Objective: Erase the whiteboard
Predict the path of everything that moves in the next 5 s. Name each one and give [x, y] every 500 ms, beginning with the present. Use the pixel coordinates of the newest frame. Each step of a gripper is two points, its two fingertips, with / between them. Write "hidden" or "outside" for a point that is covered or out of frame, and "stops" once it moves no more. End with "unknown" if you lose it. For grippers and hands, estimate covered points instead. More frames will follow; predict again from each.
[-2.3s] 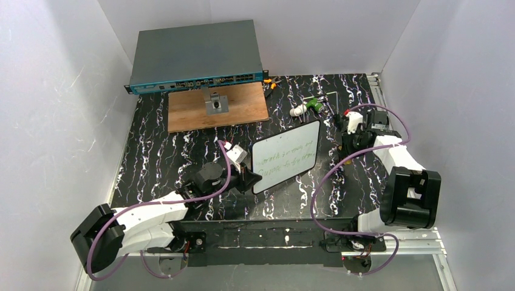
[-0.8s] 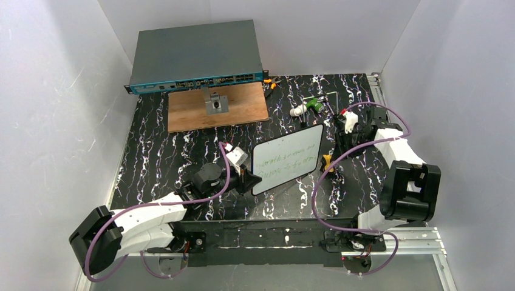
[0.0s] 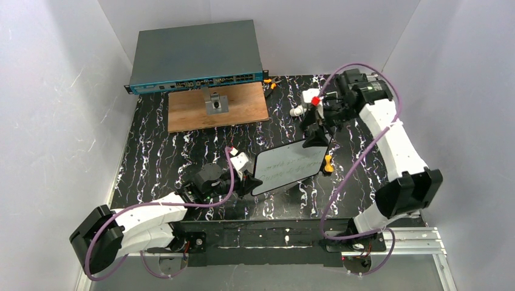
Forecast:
whiteboard with green writing: [291, 166] [293, 166] [294, 166] [294, 169] [311, 159] [338, 148] [361, 150] [360, 155] [335, 161] [319, 165] [311, 167]
yellow and black eraser: [327, 164] [327, 164] [327, 164] hidden hidden hidden [327, 164] [324, 165] [303, 173] [289, 177] [280, 178]
robot's left gripper: [262, 181]/[263, 182] [263, 183]/[263, 184] [263, 183]/[264, 184] [257, 175]/[266, 188] [242, 161]/[258, 178] [244, 163]/[261, 174] [261, 160]/[280, 165] [261, 168]/[279, 171] [262, 170]/[278, 171] [255, 181]/[272, 175] [258, 184]/[276, 176]
robot's right gripper: [302, 145]/[300, 128] [299, 155]/[296, 147] [298, 156]/[297, 151] [298, 159]/[298, 159] [311, 149]/[311, 149] [351, 139]/[351, 139] [368, 143]/[368, 143] [367, 149]/[367, 149] [337, 154]/[337, 154] [319, 155]/[319, 155] [316, 157]/[316, 157]

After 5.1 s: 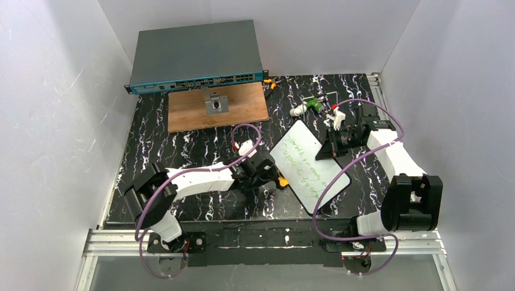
yellow and black eraser: [279, 178] [279, 178] [279, 178] [279, 178] [279, 178] [279, 179] [278, 179] [277, 180] [270, 181] [263, 179] [266, 171]
robot's left gripper: [259, 182]/[276, 174] [263, 180]/[280, 173] [269, 178]/[281, 173] [271, 179]/[280, 175] [270, 180]/[281, 174] [274, 177]/[283, 172] [273, 179]/[280, 177] [274, 179]/[280, 177] [269, 177]/[274, 177] [260, 176]/[264, 177] [269, 168]/[272, 171]
robot's right gripper: [317, 157]/[317, 157] [317, 157]/[317, 157] [318, 157]/[318, 157] [318, 157]/[318, 157] [318, 157]/[318, 157] [318, 157]/[318, 157] [318, 157]/[318, 157] [319, 157]/[319, 157] [318, 158]/[318, 158] [315, 162]/[315, 162] [311, 167]/[311, 167]

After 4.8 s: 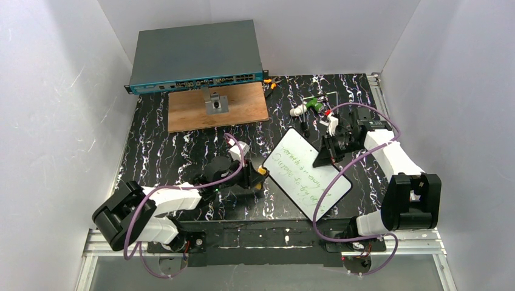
yellow and black eraser: [261, 178] [271, 164] [275, 155] [276, 159] [273, 157] [274, 151] [274, 156] stops
robot's left gripper: [262, 175]/[265, 177] [272, 161]/[275, 164] [276, 151]/[280, 154] [278, 157]/[281, 160] [272, 152]/[275, 154] [275, 148]/[279, 151] [274, 155]/[277, 158] [282, 157]/[285, 161] [280, 154]/[283, 157] [278, 157]/[282, 161] [276, 153]/[279, 156]

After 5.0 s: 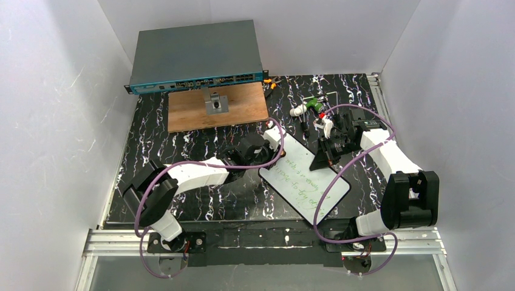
robot's left gripper: [275, 152]/[279, 156] [276, 156]/[279, 160] [272, 147]/[276, 150] [279, 162]/[282, 166] [279, 154]/[283, 158] [279, 157]/[283, 161] [284, 163]/[287, 168] [281, 155]/[285, 159] [284, 166]/[288, 170] [283, 157]/[286, 161] [285, 167]/[288, 171]

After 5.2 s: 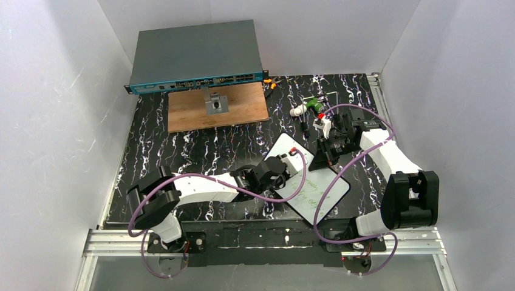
robot's left gripper: [285, 166]/[288, 170] [285, 161]/[288, 166] [290, 161]/[293, 166] [290, 165]/[292, 170] [289, 168]/[292, 173] [289, 167]/[291, 172] [294, 166]/[297, 171] [293, 171]/[296, 176] [296, 173]/[299, 177] stops

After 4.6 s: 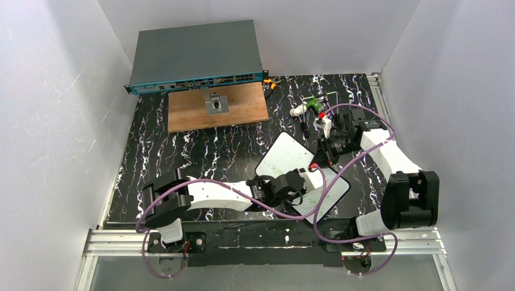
robot's left gripper: [299, 178]/[302, 183] [297, 175]/[300, 180] [303, 178]/[306, 182] [299, 174]/[302, 179] [303, 180]/[306, 185] [305, 181]/[308, 186] [302, 179]/[305, 183] [304, 184]/[307, 189] [294, 175]/[298, 179] [301, 182]/[304, 186] [309, 187]/[312, 192]

